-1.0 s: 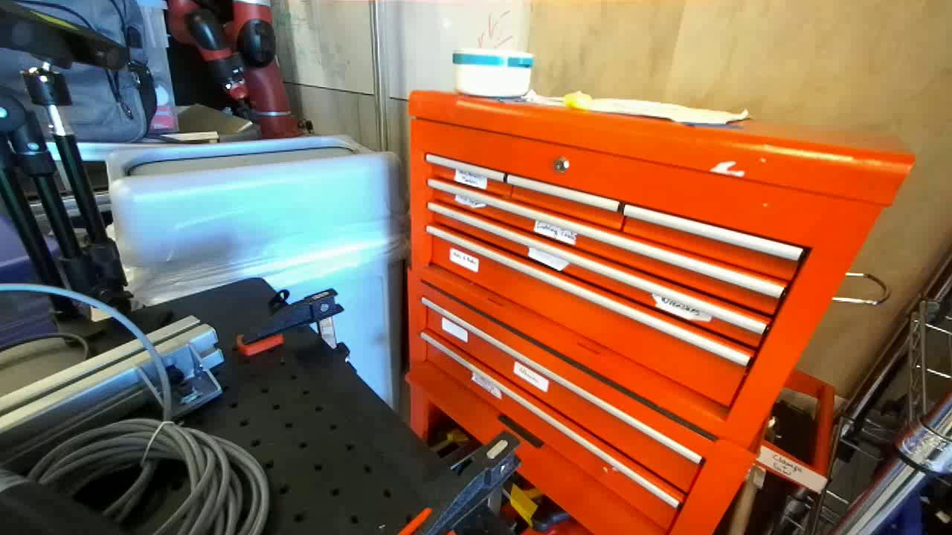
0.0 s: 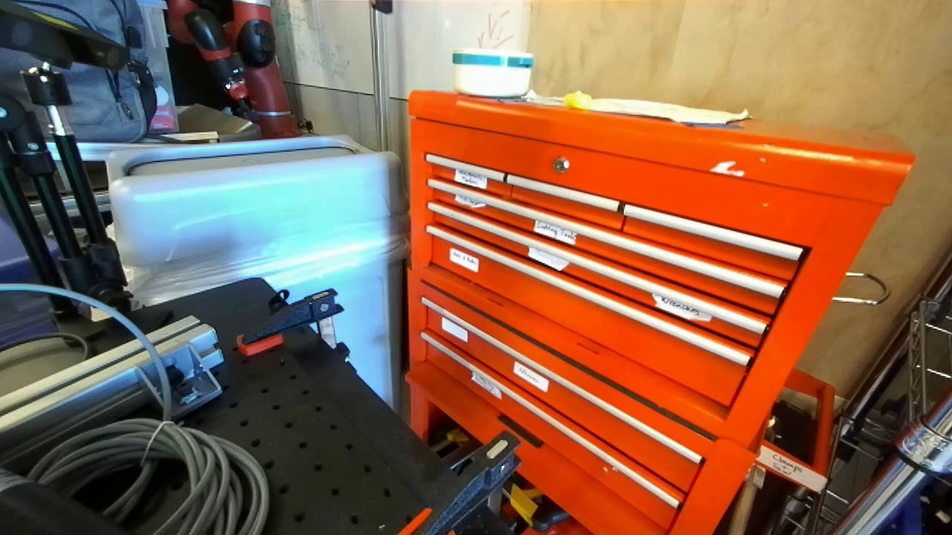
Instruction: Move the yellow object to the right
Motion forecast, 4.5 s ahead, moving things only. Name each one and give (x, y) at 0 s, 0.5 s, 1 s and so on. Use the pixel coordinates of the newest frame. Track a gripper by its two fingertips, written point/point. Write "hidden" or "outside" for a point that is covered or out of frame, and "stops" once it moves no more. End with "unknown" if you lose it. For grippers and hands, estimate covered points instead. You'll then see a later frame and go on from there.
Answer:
small yellow object: (577, 101) (577, 101) (577, 101) (577, 101) (578, 99) (581, 93) (583, 82) (611, 80) (714, 78) (788, 97)
gripper: outside/(388, 11) (543, 116)/(477, 116) (571, 101)/(504, 103) (612, 89)/(540, 98) (621, 104)/(552, 109) (602, 113)/(559, 114) (587, 113)/(580, 114) (613, 111)/(606, 112) (722, 114)/(712, 115) (812, 144)/(800, 146)

